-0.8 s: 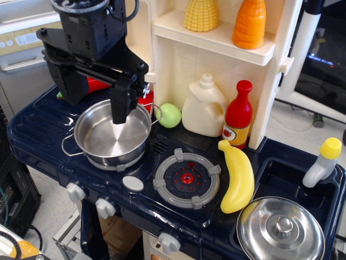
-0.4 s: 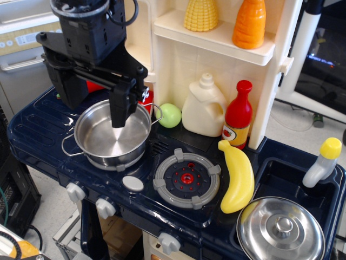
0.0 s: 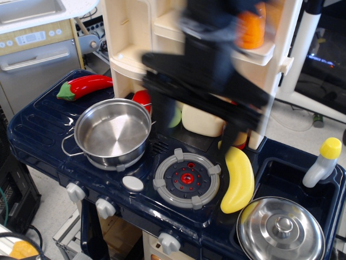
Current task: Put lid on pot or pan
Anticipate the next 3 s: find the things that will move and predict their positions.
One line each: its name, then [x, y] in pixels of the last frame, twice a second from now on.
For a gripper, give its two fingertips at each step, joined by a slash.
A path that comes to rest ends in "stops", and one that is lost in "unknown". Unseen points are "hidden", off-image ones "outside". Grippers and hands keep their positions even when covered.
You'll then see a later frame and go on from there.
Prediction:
silver pot lid: [281, 231] [281, 231] [281, 231] [281, 231] [284, 234] [281, 221] [277, 206]
black robot gripper: [165, 132]/[223, 154] [228, 187]/[286, 213] [267, 221]/[324, 248] [270, 223]/[324, 248] [274, 229]/[310, 247] [275, 216]/[294, 227] [272, 197]/[290, 208]

